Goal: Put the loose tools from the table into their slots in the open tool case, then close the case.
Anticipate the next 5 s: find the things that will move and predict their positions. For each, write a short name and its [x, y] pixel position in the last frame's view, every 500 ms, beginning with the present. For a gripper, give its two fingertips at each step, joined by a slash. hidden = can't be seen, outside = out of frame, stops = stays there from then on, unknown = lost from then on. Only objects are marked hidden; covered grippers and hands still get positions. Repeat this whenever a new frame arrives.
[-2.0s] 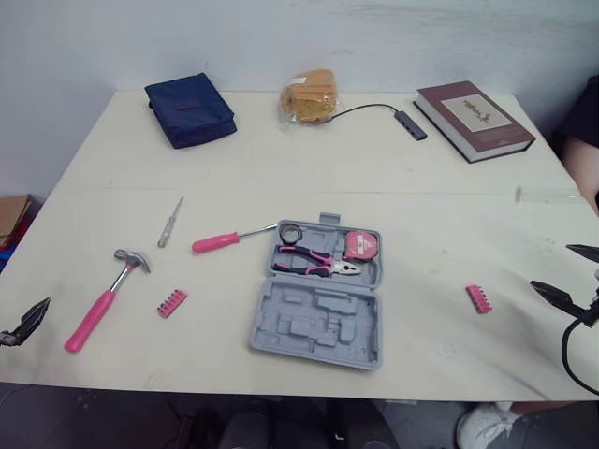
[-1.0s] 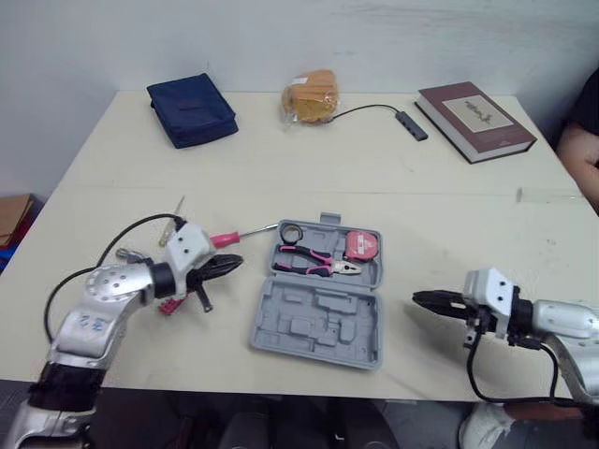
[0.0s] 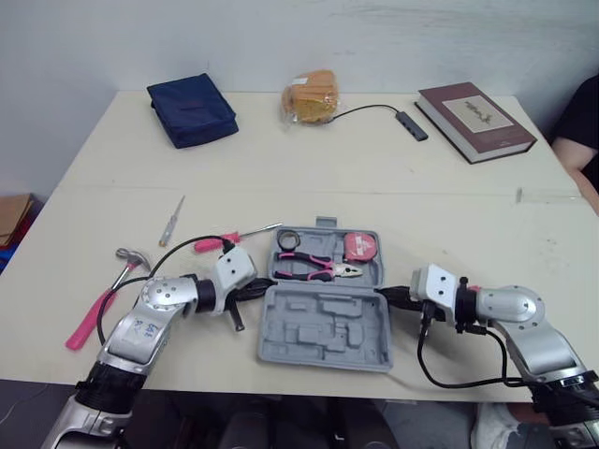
clear tester screwdriver: [170, 224] [170, 224] [170, 224] [170, 224] [170, 224] [170, 224] [171, 222] [197, 219] [304, 254] [326, 299] [320, 301]
left gripper: [276, 281]/[276, 284] [265, 289]/[266, 294] [196, 267]/[208, 296] [0, 262]/[38, 280] [15, 237]/[60, 254] [116, 216]/[155, 226] [158, 222]/[185, 229] [188, 226]/[193, 230] [277, 255]/[279, 264] [305, 296]/[308, 301] [300, 299]/[302, 307]
right gripper: [376, 290]/[378, 294] [384, 297]/[385, 302] [452, 274]/[443, 300] [578, 247]/[543, 281] [546, 224]/[511, 258] [465, 210]/[438, 251] [430, 205]/[407, 250] [432, 212]/[410, 259] [438, 241]/[423, 290] [431, 254]/[419, 303] [430, 254]/[416, 303]

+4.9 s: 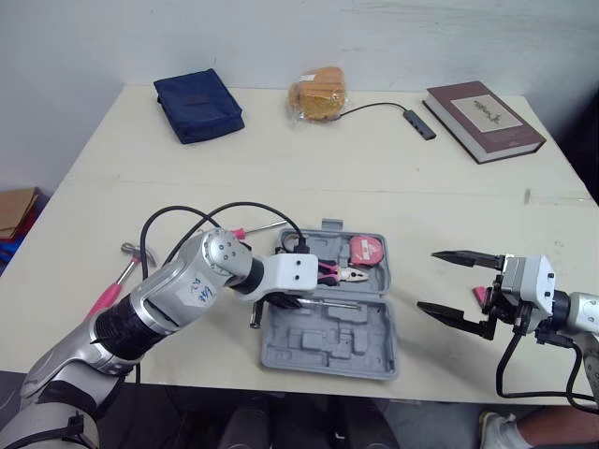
left gripper: [299, 300]/[301, 306] [301, 292]/[304, 311] [319, 289]/[319, 299] [324, 290]/[323, 296] [322, 292]/[321, 298] [322, 296]/[321, 301] [326, 297]/[325, 302] [266, 252]/[268, 266] outside outside outside
right gripper: [431, 254]/[416, 303] [428, 254]/[415, 304] [427, 258]/[414, 307] [427, 259]/[414, 308] [427, 260]/[414, 308] [428, 259]/[414, 306] [430, 256]/[414, 303] [490, 247]/[468, 294] outside outside outside

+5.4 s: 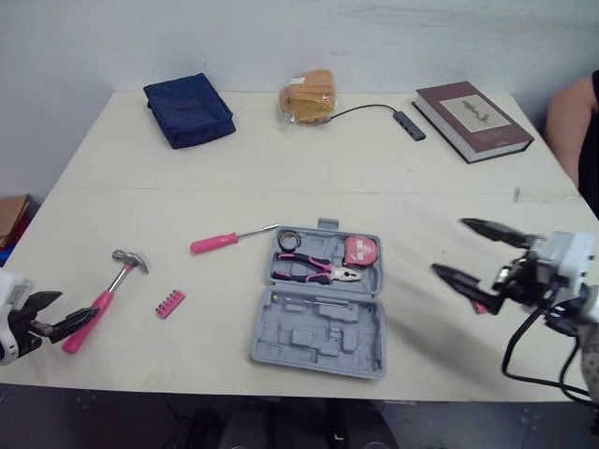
pink-handled hammer: [106, 299] [106, 299] [121, 277] [211, 278] [319, 303] [323, 321] [324, 318] [324, 321] stops
left gripper: [63, 293]/[100, 309] [85, 301]/[110, 312] [110, 282]/[125, 290] [200, 276]/[207, 289] [304, 294]/[303, 312] [309, 315]/[311, 327] [318, 306]/[318, 325] [342, 290]/[335, 322] [337, 299]/[335, 314] [333, 305]/[331, 313] [336, 308]/[335, 312]
right gripper: [460, 220]/[431, 266] [405, 233]/[389, 288] [390, 234]/[378, 292] [400, 250]/[392, 309] [418, 275]/[413, 333] [417, 286]/[411, 343] [413, 281]/[407, 338] [411, 275]/[404, 330] stops

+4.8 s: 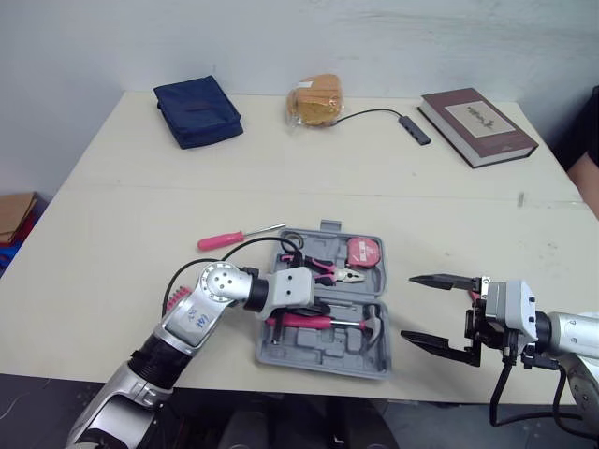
left gripper: [330, 308]/[329, 312] [344, 308]/[343, 312] [336, 320]/[331, 326] [340, 315]/[337, 320] [344, 310]/[343, 314] [338, 319]/[334, 324] [339, 321]/[334, 327] [335, 310]/[332, 319] [327, 289]/[327, 304] [160, 227]/[187, 266] [0, 267]/[40, 285]
right gripper: [408, 279]/[401, 332] [409, 279]/[401, 332] [409, 279]/[400, 332] [416, 276]/[403, 327] [422, 274]/[407, 323] [422, 272]/[407, 320] [422, 274]/[407, 321] [449, 273]/[431, 320] [494, 271]/[471, 317] [597, 267]/[573, 309] outside

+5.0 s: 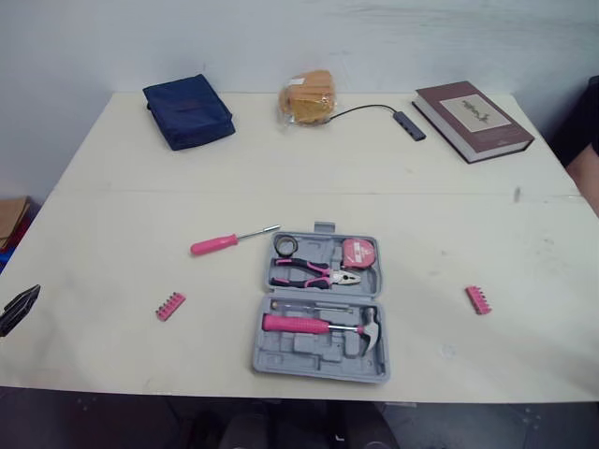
pink bit holder: [172, 303] [172, 303] [178, 303] [192, 302] [207, 301] [231, 315] [262, 339] [283, 337] stops
left gripper: [0, 267]/[40, 285] [83, 279]/[116, 305] [144, 287]/[170, 315] [172, 290]/[190, 312] [200, 293]/[211, 309] [230, 310]/[236, 322] [261, 335]/[265, 347] [283, 334]/[285, 345] [286, 333]/[290, 344] [285, 304]/[285, 351] [283, 319]/[283, 328]
right gripper: outside outside [477, 222]/[444, 261] [439, 234]/[415, 280] [401, 245]/[386, 298] [388, 264]/[380, 321] [392, 288]/[389, 347] [389, 291]/[387, 351] stops

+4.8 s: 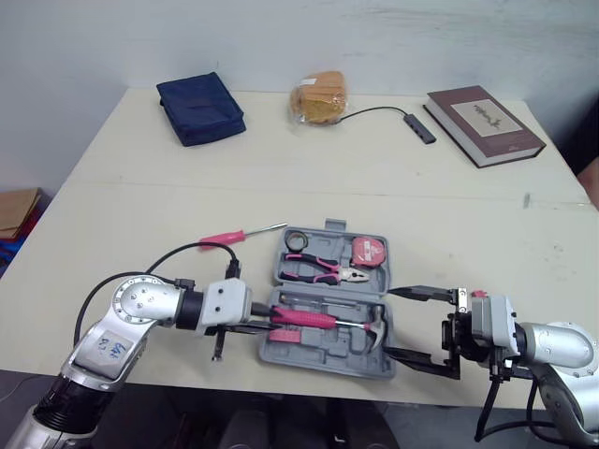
pink bit holder: [479, 299] [479, 299] hidden hidden [479, 299] [479, 299] [479, 299] [479, 299] [478, 299] [457, 296] [390, 284]
left gripper: [282, 314]/[283, 326] [285, 326]/[284, 331] [291, 326]/[289, 330] [137, 285]/[165, 298] [41, 263]/[88, 280] [162, 244]/[193, 277] [268, 251]/[283, 303] [290, 270]/[301, 327] [291, 276]/[302, 334] [290, 280]/[296, 339] [280, 283]/[280, 346]
right gripper: [387, 291]/[383, 349] [389, 295]/[385, 352] [397, 286]/[389, 340] outside outside [526, 295]/[480, 307] [515, 301]/[472, 315] [501, 302]/[463, 315] [494, 300]/[462, 311] [464, 297]/[453, 305] [397, 279]/[393, 295]

